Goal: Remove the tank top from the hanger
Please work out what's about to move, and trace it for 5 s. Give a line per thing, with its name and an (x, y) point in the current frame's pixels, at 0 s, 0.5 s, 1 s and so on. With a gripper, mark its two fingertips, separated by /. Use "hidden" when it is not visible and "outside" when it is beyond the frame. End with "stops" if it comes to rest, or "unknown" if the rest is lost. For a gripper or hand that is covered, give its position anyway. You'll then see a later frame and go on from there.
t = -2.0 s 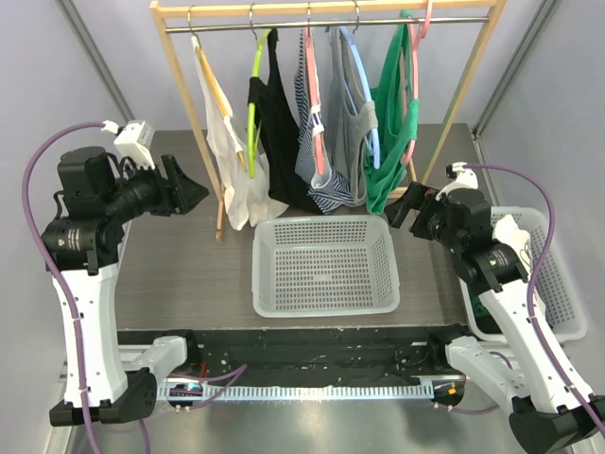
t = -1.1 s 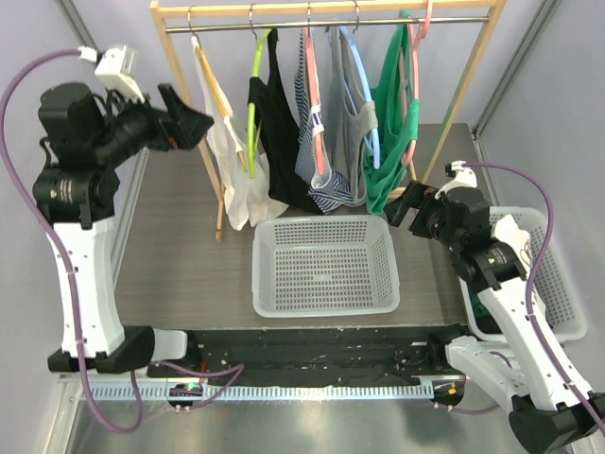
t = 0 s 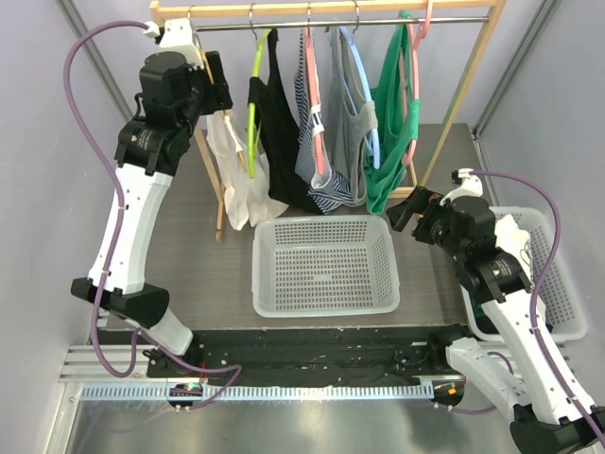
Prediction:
white tank top: (236, 161) (234, 154) (232, 147) (216, 175) (202, 184) (231, 177) (259, 147) (269, 163) (275, 184) (279, 200) (278, 209)
yellow hanger: (219, 102) (215, 97) (210, 91) (193, 126) (157, 133) (184, 106) (215, 60) (236, 83) (252, 110) (268, 128) (270, 141)
robot's left gripper: (197, 87)/(226, 83) (210, 89)/(212, 88) (209, 74)/(210, 74) (186, 120)/(188, 120) (132, 147)/(135, 149) (154, 133)/(156, 135) (204, 59)/(206, 61) (189, 93)/(190, 95) (243, 122)/(244, 123) (239, 136)/(240, 137) (230, 152)/(230, 154)
robot's right gripper: (390, 210)/(420, 219) (391, 211)/(419, 219) (391, 212)/(417, 220) (392, 207)/(419, 215) (386, 203)/(413, 210) (389, 201)/(416, 207) (398, 203)/(425, 209) (357, 202)/(376, 195) (327, 234)/(344, 214) (333, 223)/(359, 211) (341, 227)/(367, 215)

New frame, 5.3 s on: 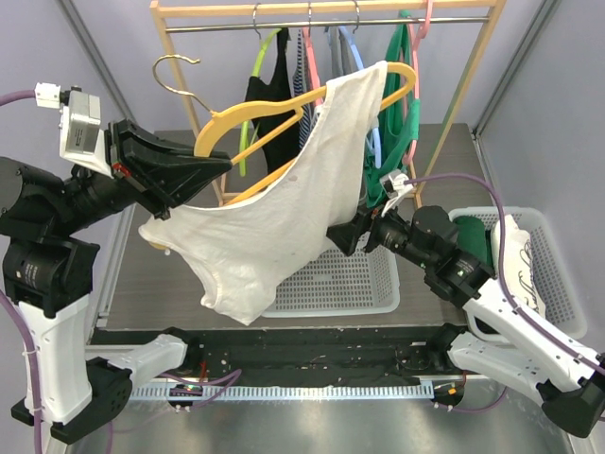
white tank top: (276, 213) (286, 201) (301, 186) (308, 186) (301, 196) (294, 202) (290, 225) (286, 248) stops
yellow hanger: (268, 146) (268, 141) (264, 123) (258, 109) (260, 117) (270, 133) (270, 166) (271, 200) (272, 206) (273, 209) (274, 213)
robot's left gripper: (231, 153)/(231, 154) (231, 150)/(232, 152) (227, 135)/(228, 137) (215, 124)/(216, 126) (222, 121)/(223, 123) (242, 159)/(243, 161) (252, 190)/(253, 191) (255, 203)/(256, 205) (254, 209)/(255, 210) stops
robot's right gripper: (325, 229)/(347, 216) (333, 213)/(333, 213) (369, 185)/(369, 185) (373, 168)/(373, 168) (323, 161)/(323, 161) (338, 212)/(339, 212) (356, 213)/(375, 206) (338, 191)/(355, 185) (349, 191)/(366, 184) (352, 189)/(355, 188) (389, 186)/(390, 185)

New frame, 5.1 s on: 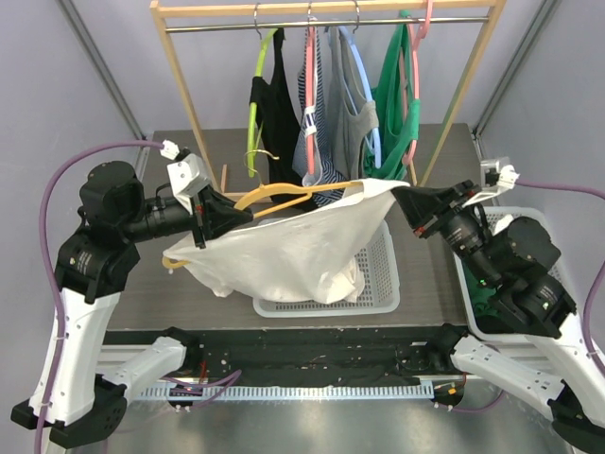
white tank top: (289, 250) (293, 246) (298, 248) (301, 254) (303, 262) (302, 269) (302, 271) (302, 269) (302, 266) stops
yellow hanger: (274, 213) (271, 214) (304, 188) (329, 182) (337, 191) (326, 215) (326, 226) (338, 230) (350, 235) (355, 235) (363, 233)
robot's left gripper: (251, 211)/(252, 213) (249, 214)/(250, 216) (269, 190)/(269, 191) (327, 187)/(327, 188) (321, 182)/(321, 183) (310, 214)/(311, 216) (304, 226)/(304, 227) (305, 228)/(305, 230) (286, 168)/(296, 217) (249, 190)/(268, 231) (261, 199)/(268, 211)
robot's right gripper: (394, 184)/(395, 184) (409, 178)/(410, 178) (391, 202)/(396, 201) (391, 214)/(412, 206) (381, 236)/(401, 211) (374, 198)/(394, 168) (346, 216)/(359, 190) (340, 225)/(342, 220) (361, 228)/(361, 227) (370, 226)/(370, 225) (371, 228)/(371, 226)

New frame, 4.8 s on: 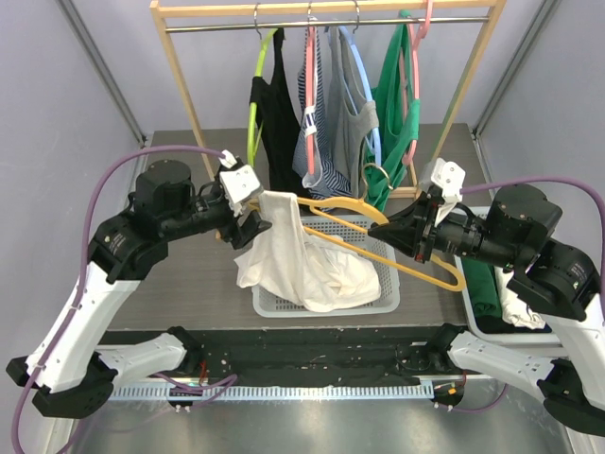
white tank top: (302, 262) (304, 263) (305, 264) (306, 266) (305, 263) (305, 261) (303, 258) (299, 250) (300, 254) (317, 266) (321, 274)
yellow hanger: (357, 235) (369, 231) (367, 234) (364, 242) (364, 236) (364, 234) (366, 236) (370, 243) (407, 249) (422, 245) (399, 238)
robot's left gripper: (258, 194)/(272, 223) (267, 210)/(267, 210) (255, 189)/(269, 216) (255, 176)/(276, 213) (259, 207)/(276, 230) (275, 211)/(283, 221) (277, 210)/(277, 210) (251, 185)/(251, 185) (276, 165)/(276, 165) (308, 219)/(314, 229) (279, 218)/(295, 251)
robot's right gripper: (369, 226)/(370, 225) (376, 224)/(377, 223) (378, 229)/(378, 228) (372, 236)/(373, 235) (375, 227)/(376, 226) (373, 225)/(373, 224) (375, 227)/(376, 225) (379, 233)/(380, 232) (451, 257)/(452, 255) (440, 245)/(441, 244) (420, 235)/(421, 234)

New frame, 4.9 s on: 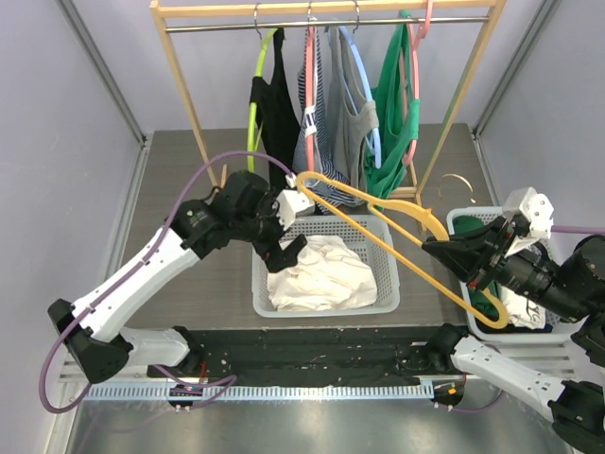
yellow hanger: (406, 240) (362, 227) (341, 241) (317, 263) (319, 265) (321, 267) (318, 269) (317, 264) (301, 218) (202, 132) (179, 130)
robot's left gripper: (282, 230)/(298, 262) (240, 245)/(250, 291) (245, 225)/(258, 272) (255, 222)/(264, 272) (266, 246)/(264, 291) (260, 257)/(259, 281) (259, 265)/(259, 265) (260, 261)/(260, 262) (233, 228)/(233, 229) (129, 174)/(130, 175) (150, 194)/(150, 194)
robot's right gripper: (422, 238)/(423, 237) (386, 232)/(387, 230) (369, 242)/(369, 241) (340, 260)/(341, 259) (343, 262)/(343, 261) (344, 262)/(344, 261) (343, 264)/(343, 262) (345, 257)/(349, 234) (412, 252)/(432, 212) (392, 214)/(418, 186) (383, 206)/(411, 181)

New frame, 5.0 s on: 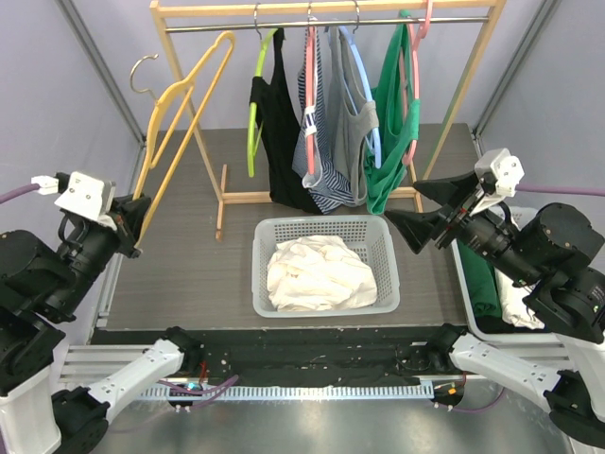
yellow hanger: (178, 128) (188, 140) (199, 107) (208, 94) (199, 93) (197, 92) (211, 90) (211, 86) (202, 87) (205, 90) (213, 92)
robot's left gripper: (150, 192)/(150, 192) (178, 182)/(179, 182) (189, 137)/(189, 138) (197, 121)/(197, 121) (183, 122)/(184, 122) (189, 121)/(190, 121) (204, 121)/(204, 121) (205, 121)/(206, 121) (206, 121)/(207, 121) (216, 112)/(217, 112) (214, 121)/(215, 121)
robot's right gripper: (384, 206)/(411, 181) (379, 203)/(405, 179) (384, 207)/(410, 182) (375, 213)/(400, 189) (370, 216)/(394, 192) (373, 217)/(397, 193) (377, 220)/(400, 196) (377, 220)/(399, 197) (375, 223)/(395, 200) (373, 227)/(392, 205) (376, 228)/(393, 207)

